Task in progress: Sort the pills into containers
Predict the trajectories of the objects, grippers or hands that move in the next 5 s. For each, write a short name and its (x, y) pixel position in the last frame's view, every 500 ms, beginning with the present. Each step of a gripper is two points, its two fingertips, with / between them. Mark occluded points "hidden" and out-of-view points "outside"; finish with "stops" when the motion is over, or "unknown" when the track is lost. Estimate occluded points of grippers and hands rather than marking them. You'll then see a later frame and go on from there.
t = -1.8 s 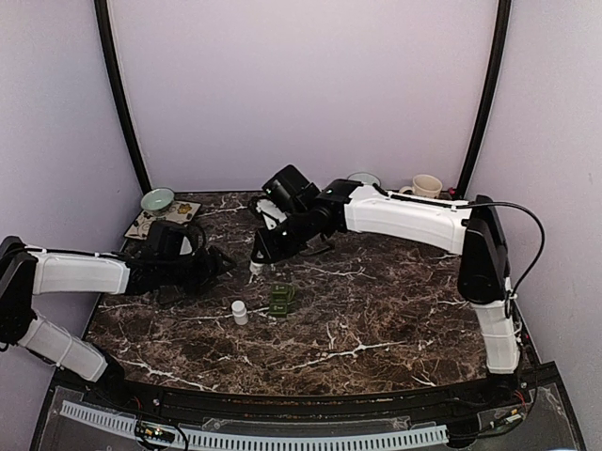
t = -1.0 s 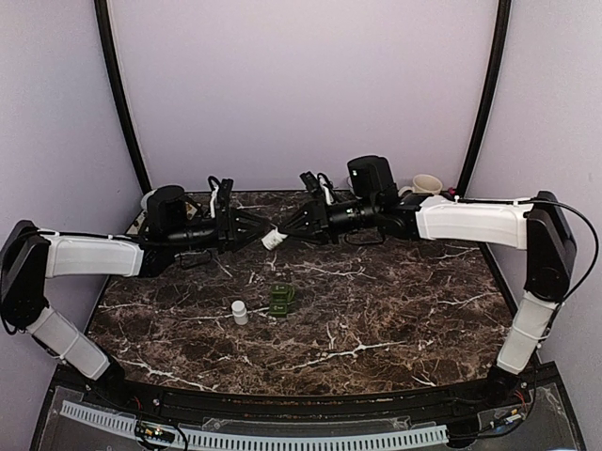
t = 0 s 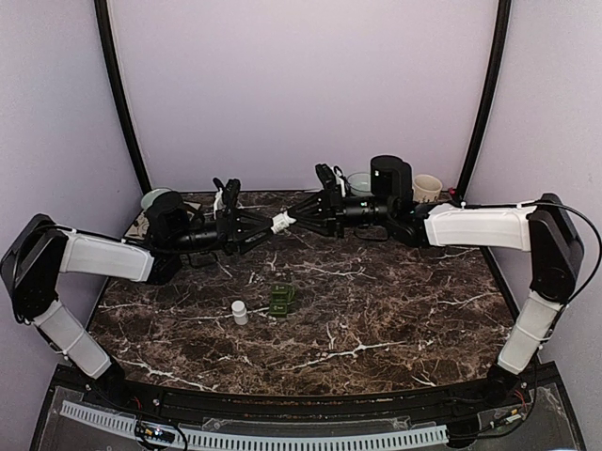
white pill bottle: (279, 223) (279, 223) (279, 222) (281, 222) (285, 225) (288, 227) (291, 232) (293, 230) (295, 229) (297, 227) (300, 222)
white bottle cap: (290, 218) (289, 218) (289, 217) (290, 217) (295, 221) (299, 224) (304, 233) (306, 232) (308, 231) (310, 230) (313, 225)
robot's left gripper: (272, 233)/(272, 224) (275, 231)/(274, 223) (276, 229)/(275, 224) (279, 229)/(277, 223) (285, 233)/(282, 225) (287, 233)/(282, 224) (292, 238)/(288, 228) (297, 237)/(293, 227) (300, 239)/(297, 229) (298, 233)/(293, 224) (303, 229)/(300, 222)
robot's right gripper: (290, 214)/(291, 219) (288, 215)/(290, 220) (287, 214)/(288, 220) (288, 214)/(289, 219) (295, 222)/(298, 222) (297, 226)/(301, 221) (304, 237)/(310, 230) (310, 240)/(317, 231) (315, 243)/(322, 233) (335, 248)/(354, 224) (339, 201)/(364, 189)

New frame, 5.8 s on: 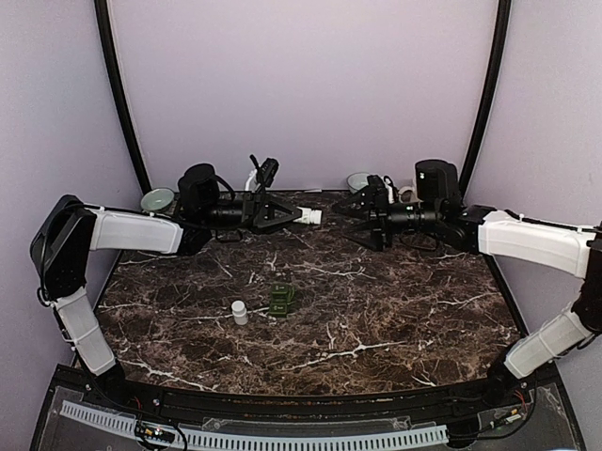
white bottle cap: (317, 217) (318, 215) (318, 214) (318, 211) (315, 207) (315, 206) (313, 205) (310, 205) (311, 214) (316, 221) (323, 209)
robot's right gripper: (333, 209)/(342, 233) (328, 199)/(329, 226) (324, 202)/(324, 224) (317, 202)/(317, 219) (315, 204)/(316, 218) (315, 201)/(315, 216) (312, 204)/(313, 214) (308, 204)/(311, 212) (309, 217)/(315, 217) (314, 227)/(320, 221) (319, 213)/(326, 205)

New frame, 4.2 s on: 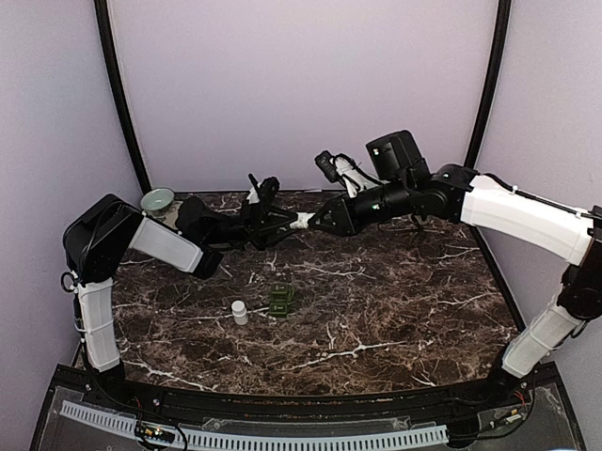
white pill bottle: (300, 221) (303, 223) (302, 222) (294, 226) (277, 249) (267, 272) (264, 280) (264, 284) stops
white bottle cap: (312, 220) (320, 222) (324, 206) stops
robot's left gripper: (300, 225)/(295, 218) (302, 228)/(298, 220) (304, 226)/(299, 217) (294, 228)/(289, 219) (272, 254)/(269, 246) (263, 277)/(261, 270) (260, 285)/(258, 277) (261, 289)/(259, 281) stops
robot's right gripper: (312, 222)/(318, 219) (318, 224)/(324, 217) (320, 211)/(327, 202) stops

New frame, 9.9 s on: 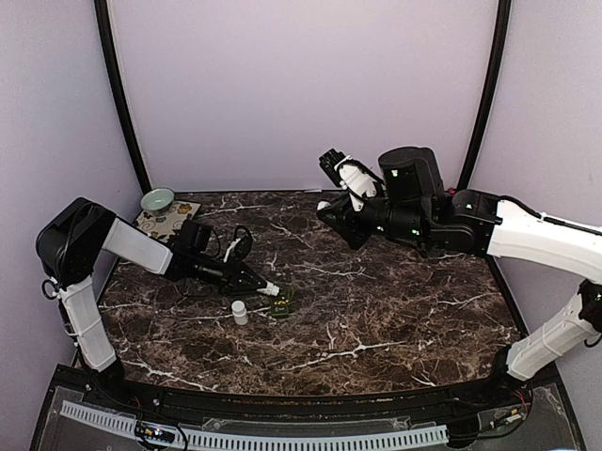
white pill bottle: (268, 288) (266, 286) (263, 280) (263, 268) (262, 260) (261, 244) (262, 229) (265, 221) stops
white bottle cap: (323, 209) (320, 209) (315, 212) (308, 215) (300, 222) (297, 225) (292, 226) (286, 222) stops
robot's left gripper: (262, 289)/(265, 285) (261, 289)/(262, 284) (259, 283)/(259, 277) (259, 271)/(257, 265) (258, 265)/(256, 258) (258, 250)/(255, 243) (257, 232)/(254, 224) (263, 226)/(258, 218) (264, 222)/(259, 214) (266, 223)/(261, 215) (269, 225)/(264, 217)
robot's right gripper: (319, 213)/(327, 206) (317, 215)/(324, 208) (312, 218)/(319, 211) (304, 219)/(312, 213) (296, 229)/(302, 223) (293, 229)/(300, 224) (291, 236)/(296, 231) (285, 226)/(290, 223) stops

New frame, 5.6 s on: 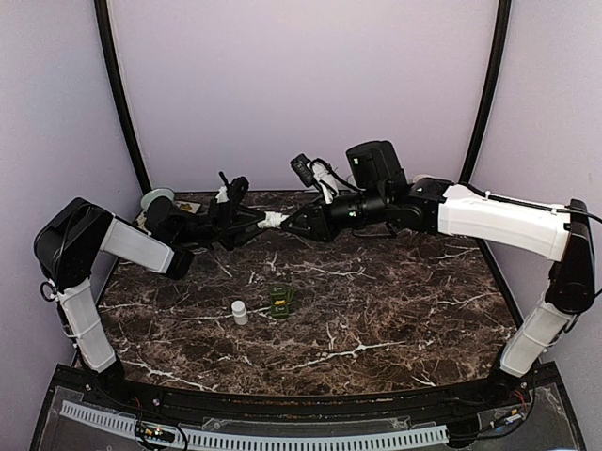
white pill bottle: (270, 220) (270, 220) (270, 221) (272, 220) (275, 217) (277, 211) (279, 189) (278, 174) (275, 176) (278, 182) (292, 198)
white bottle cap: (284, 221) (284, 221) (283, 220) (285, 219) (287, 217) (288, 211) (289, 188) (289, 174) (287, 177) (290, 182) (303, 198)
robot's left gripper: (269, 225)/(264, 217) (269, 225)/(264, 218) (269, 225)/(264, 218) (272, 225)/(267, 218) (276, 224)/(272, 217) (276, 218)/(273, 212) (278, 195)/(275, 191) (278, 181)/(278, 179) (272, 178)/(274, 180) (276, 184)/(278, 187) (288, 201)/(288, 201)
robot's right gripper: (283, 226)/(288, 222) (284, 225)/(289, 221) (282, 223)/(287, 219) (283, 224)/(288, 220) (286, 224)/(291, 221) (285, 218)/(290, 217) (287, 189)/(290, 193) (287, 174)/(288, 182) (284, 174)/(283, 183) (287, 180)/(287, 190) (279, 191)/(282, 207)

